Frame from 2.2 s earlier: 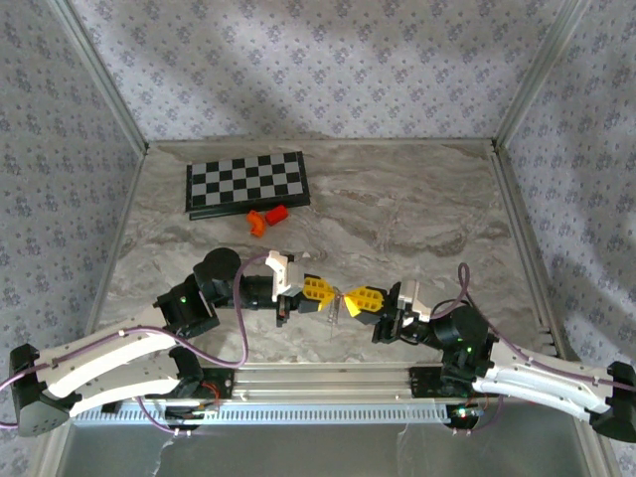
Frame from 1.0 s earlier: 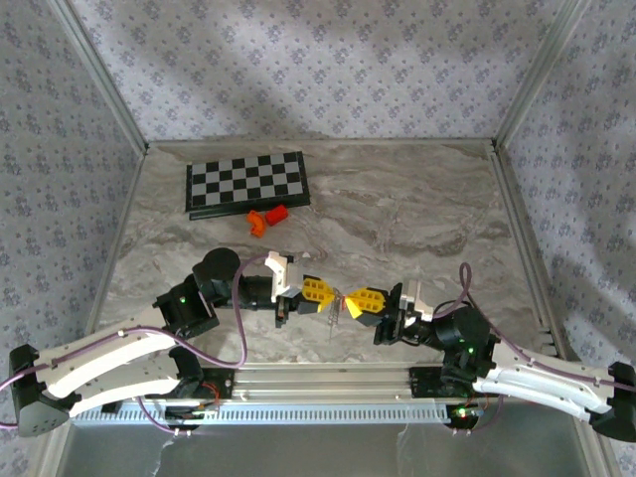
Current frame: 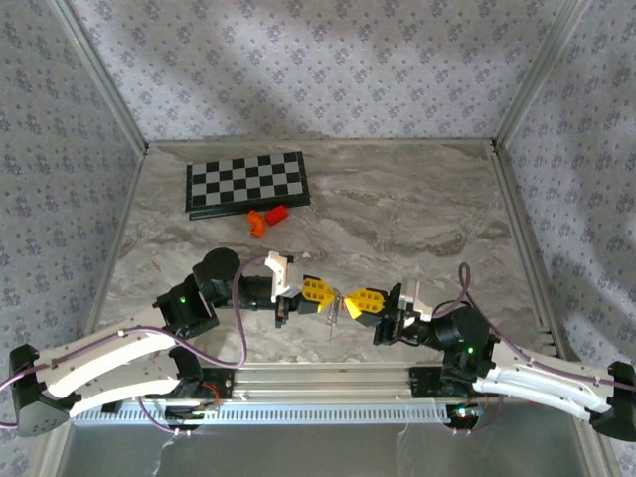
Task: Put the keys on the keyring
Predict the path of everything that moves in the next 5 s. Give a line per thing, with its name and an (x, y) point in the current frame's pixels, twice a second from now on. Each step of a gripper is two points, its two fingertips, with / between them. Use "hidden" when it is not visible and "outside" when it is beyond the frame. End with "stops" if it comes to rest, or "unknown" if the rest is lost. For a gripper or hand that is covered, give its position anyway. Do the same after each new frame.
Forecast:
robot's right gripper: (346, 299)/(346, 299) (346, 299)/(346, 299) (347, 300)/(347, 299) (348, 301)/(348, 300) (346, 301)/(346, 301) (344, 301)/(344, 301) (350, 290)/(350, 290) (348, 286)/(348, 285) (344, 292)/(344, 291) (340, 290)/(340, 290) (338, 292)/(338, 291)

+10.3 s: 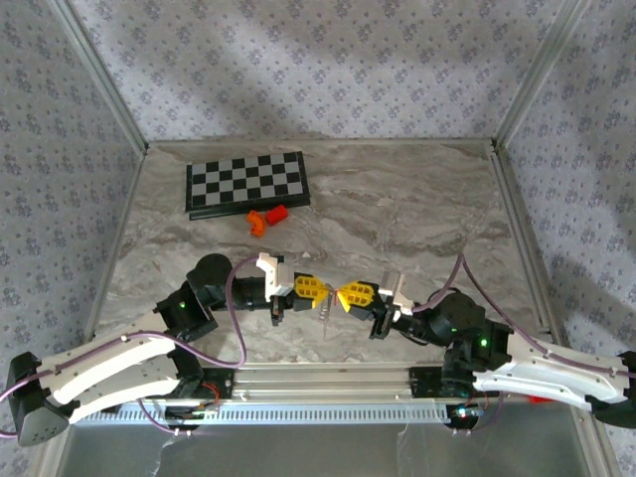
robot's right gripper: (338, 292)/(338, 292) (338, 292)/(338, 292) (337, 292)/(337, 292) (337, 293)/(337, 292) (335, 294)/(335, 294) (336, 295)/(336, 294) (336, 300)/(336, 299) (327, 305)/(327, 305) (329, 299)/(329, 299) stops

